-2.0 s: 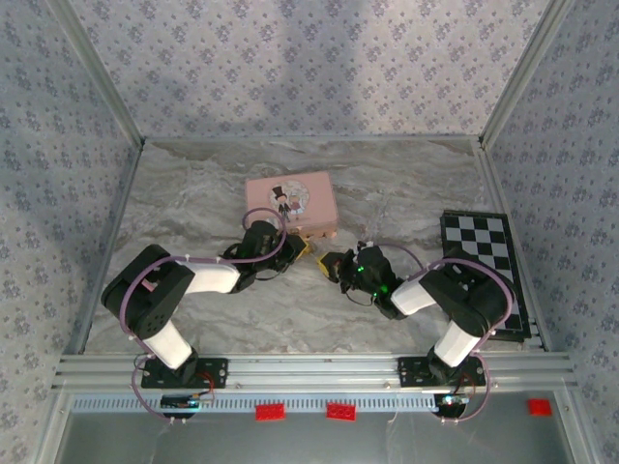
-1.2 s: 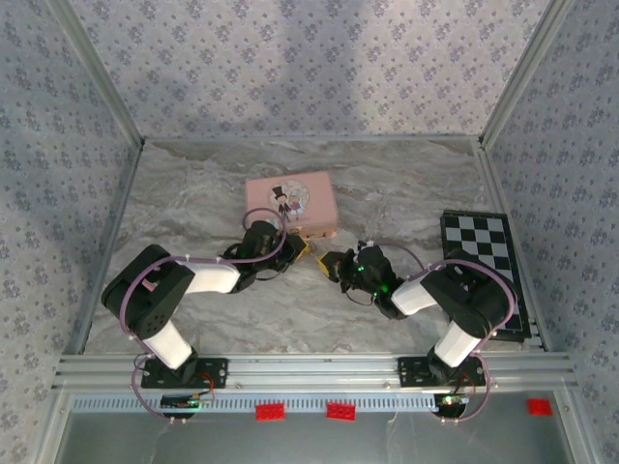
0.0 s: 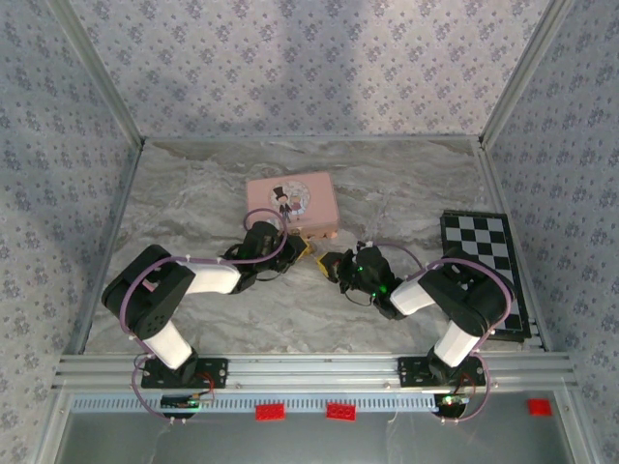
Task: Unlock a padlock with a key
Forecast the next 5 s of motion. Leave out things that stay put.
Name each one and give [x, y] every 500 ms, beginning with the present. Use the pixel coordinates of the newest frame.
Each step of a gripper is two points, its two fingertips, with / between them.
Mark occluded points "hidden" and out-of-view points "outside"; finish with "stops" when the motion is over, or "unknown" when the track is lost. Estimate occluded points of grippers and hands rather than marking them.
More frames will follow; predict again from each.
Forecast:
pink case with cartoon lid: [293, 207] [294, 207] [294, 208] [295, 208] [295, 208] [296, 209] [295, 213] [287, 216] stops
brass padlock: [309, 247] [309, 247] [309, 247] [309, 247] [309, 247] [309, 248] [304, 252] [291, 255] [286, 257] stops
small metal key: [316, 257] [316, 257] [316, 257] [316, 257] [316, 257] [315, 257] [309, 262] [298, 263] hidden hidden hidden
robot's left gripper: [302, 240]/[303, 239] [302, 240]/[303, 239] [303, 241]/[304, 240] [303, 241]/[305, 239] [305, 242]/[306, 240] [305, 243]/[306, 242] [297, 246]/[299, 244] [284, 247]/[286, 246] [277, 251]/[278, 250] stops
robot's right gripper: [318, 256]/[318, 256] [318, 255]/[319, 255] [319, 255]/[319, 255] [316, 255]/[316, 255] [315, 253]/[315, 253] [315, 249]/[316, 255] [319, 233]/[333, 240] [309, 275]/[325, 262] [290, 277]/[299, 262] [288, 271]/[294, 261] [287, 268]/[291, 261]

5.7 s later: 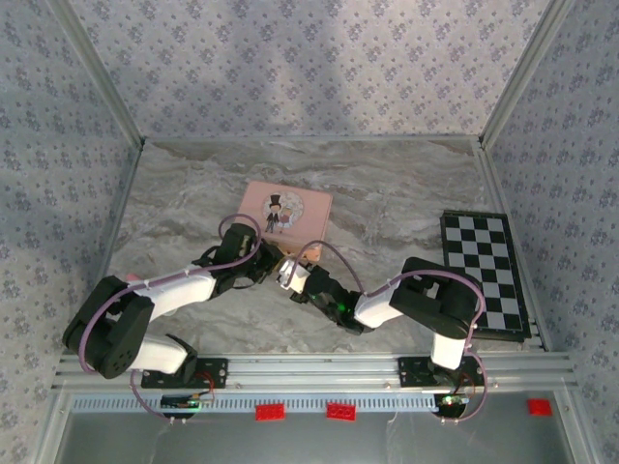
pink case with cartoon lid: [283, 218] [284, 218] [285, 217] [286, 217] [286, 217] [286, 217] [286, 217] [286, 217] [290, 216] [297, 215] [300, 215]
brass padlock: [283, 257] [285, 257] [287, 258] [289, 258] [291, 258] [291, 257] [291, 257] [292, 257] [293, 259] [295, 259] [298, 260]
robot's left gripper: [277, 251]/[278, 250] [277, 251]/[278, 249] [281, 251]/[282, 250] [285, 252]/[286, 250] [283, 253]/[289, 247] [273, 256]/[283, 243] [228, 242]/[256, 226] [224, 233]/[253, 220] [235, 232]/[262, 220] [244, 234]/[271, 223] [251, 236]/[278, 225]
robot's right gripper: [287, 264]/[289, 262] [289, 262]/[290, 262] [292, 263]/[292, 263] [296, 265]/[296, 265] [297, 266]/[297, 265] [298, 266]/[298, 265] [299, 265]/[299, 265] [301, 266]/[301, 266] [305, 267]/[308, 266] [309, 262]/[318, 260] [299, 251]/[308, 249]

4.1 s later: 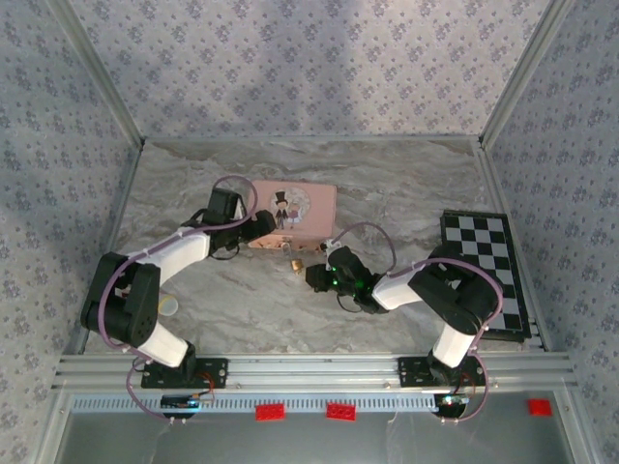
pink case with cartoon lid: [292, 216] [298, 215] [301, 215] [301, 215] [301, 215] [301, 214] [302, 212] [304, 211] [306, 208] [307, 206] [310, 205]
brass padlock: [293, 260] [296, 259] [299, 260] [299, 260] [300, 260] [302, 259] [304, 256] [308, 252] [312, 249] [315, 246] [317, 246]
small metal key: [299, 274] [299, 275] [298, 276] [298, 276] [299, 276] [301, 274] [301, 272] [304, 268] [309, 264] stops
robot's left gripper: [239, 232]/[266, 221] [247, 235]/[274, 223] [251, 237]/[278, 225] [252, 237]/[278, 225] [252, 238]/[278, 225] [254, 239]/[280, 225] [256, 240]/[282, 226] [258, 241]/[283, 226] [264, 238]/[289, 223] [266, 235]/[291, 219] [265, 230]/[289, 214]
robot's right gripper: [305, 267]/[309, 267] [308, 259]/[317, 257] [299, 253]/[308, 251] [296, 250]/[303, 249] [298, 247]/[299, 247] [304, 246]/[304, 246] [307, 245]/[307, 245] [311, 243]/[311, 243] [314, 238]/[314, 238] [318, 237]/[318, 237] [320, 238]/[320, 238]

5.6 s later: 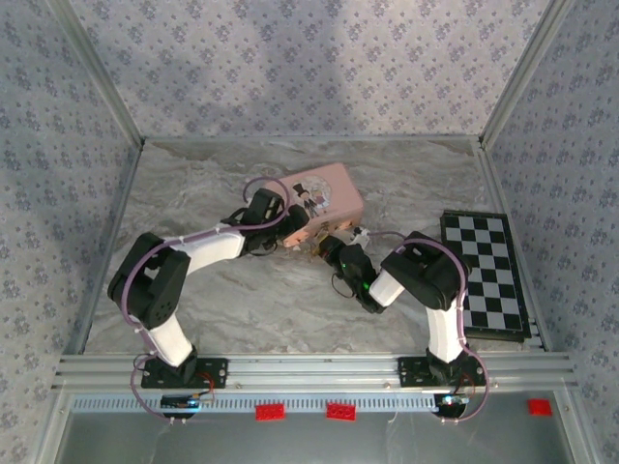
brass padlock: [320, 245] [331, 240] [338, 232] [347, 229] [364, 241] [382, 256] [394, 284] [392, 295] stops
small metal key: [313, 258] hidden hidden hidden hidden hidden [395, 304] [391, 310] stops
robot's left gripper: [275, 229]/[299, 213] [284, 231]/[307, 215] [290, 230]/[313, 214] [290, 230]/[313, 214] [277, 227]/[306, 214] [235, 243]/[267, 236] [197, 249]/[231, 241] [190, 252]/[225, 243] [186, 252]/[221, 243] [173, 248]/[209, 235] [154, 236]/[190, 219]
robot's right gripper: [324, 234]/[325, 234] [336, 230]/[336, 230] [344, 225]/[344, 225] [354, 221]/[354, 221] [372, 216]/[372, 216] [385, 236]/[385, 236] [397, 273]/[397, 273] [393, 283]/[393, 283] [384, 281]/[393, 283] [380, 251]/[408, 256] [392, 207]/[432, 204]

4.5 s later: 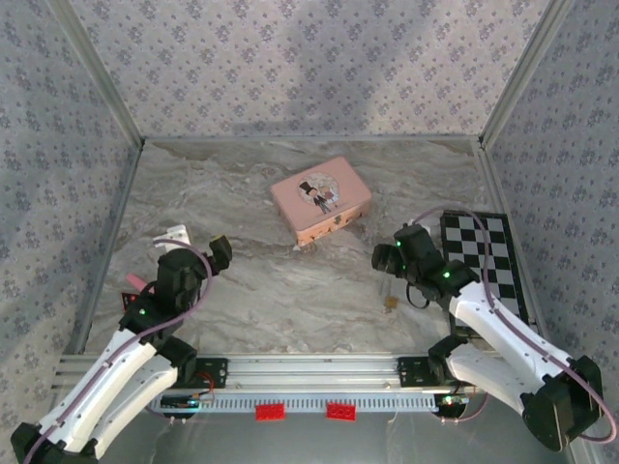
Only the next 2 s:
robot's left gripper: [173, 247]/[209, 234] [154, 236]/[190, 220] [154, 239]/[189, 232] [164, 232]/[198, 226] [164, 226]/[197, 219]
robot's right gripper: [380, 250]/[408, 255] [393, 207]/[432, 204] [421, 229]/[457, 230] [417, 222]/[451, 222] [417, 217]/[451, 219]

